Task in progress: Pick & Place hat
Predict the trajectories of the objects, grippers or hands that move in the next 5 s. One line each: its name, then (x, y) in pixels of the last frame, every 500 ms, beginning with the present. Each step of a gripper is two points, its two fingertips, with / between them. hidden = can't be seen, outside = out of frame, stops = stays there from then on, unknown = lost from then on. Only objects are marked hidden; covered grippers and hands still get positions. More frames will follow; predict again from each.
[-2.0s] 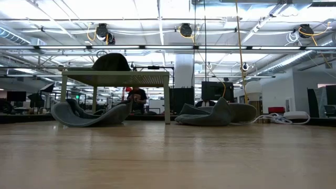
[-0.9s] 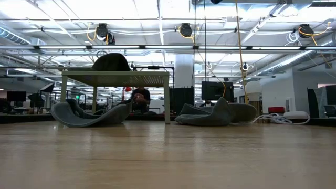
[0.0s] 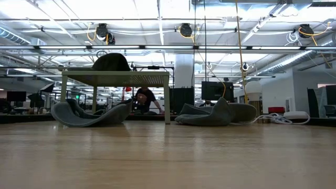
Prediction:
dark baseball cap with buckle: hidden hidden hidden hidden (189, 7) (175, 17) (168, 11) (169, 17) (158, 16) (151, 20) (151, 24)

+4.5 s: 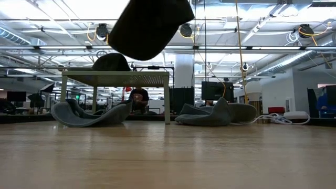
dark baseball cap with buckle: (151, 20) (151, 24) (151, 28) (149, 28) (147, 28) (149, 28) (139, 23) (114, 12) (99, 10) (96, 17) (98, 26)

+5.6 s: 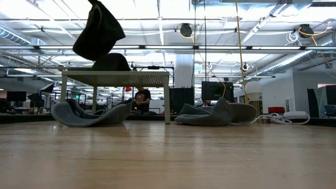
dark baseball cap with buckle: (99, 32) (96, 40) (97, 50) (99, 54) (102, 58) stops
robot's left gripper: (98, 8)/(98, 8) (96, 18)/(96, 18) (99, 29)/(99, 29) (107, 37)/(107, 37) (118, 50)/(118, 50) (115, 52)/(116, 52) (113, 52)/(118, 53) (113, 52)/(121, 54) (112, 43)/(120, 43) (108, 29)/(115, 25) (95, 9)/(103, 1)
robot's right gripper: outside outside outside outside outside (189, 7)/(188, 10) (188, 8)/(187, 10) (188, 9)/(187, 10) (188, 8)/(187, 10) (185, 5)/(185, 7) (185, 4)/(185, 7)

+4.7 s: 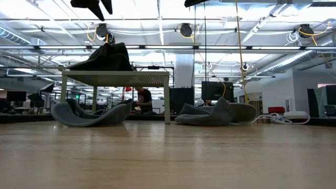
gray baseball cap: (91, 114) (91, 114) (91, 114) (91, 114) (91, 114) (91, 114) (91, 114) (92, 114) (94, 115) (96, 116) (98, 111)
robot's left gripper: (104, 22)/(112, 16) (84, 4)/outside (70, 1)/outside (45, 23)/(60, 19) (26, 42)/(46, 39) (24, 81)/(44, 78) (41, 105)/(59, 100) (58, 112)/(73, 107) (57, 115)/(69, 111) (59, 114)/(61, 113) (55, 102)/(56, 102)
robot's right gripper: (185, 5)/(185, 7) (185, 3)/(185, 7) outside/(185, 3) outside/(185, 3) outside/(185, 3) outside/(185, 3) outside/(185, 3) outside/(185, 3) outside/(185, 3) outside/(185, 3) outside/(187, 4)

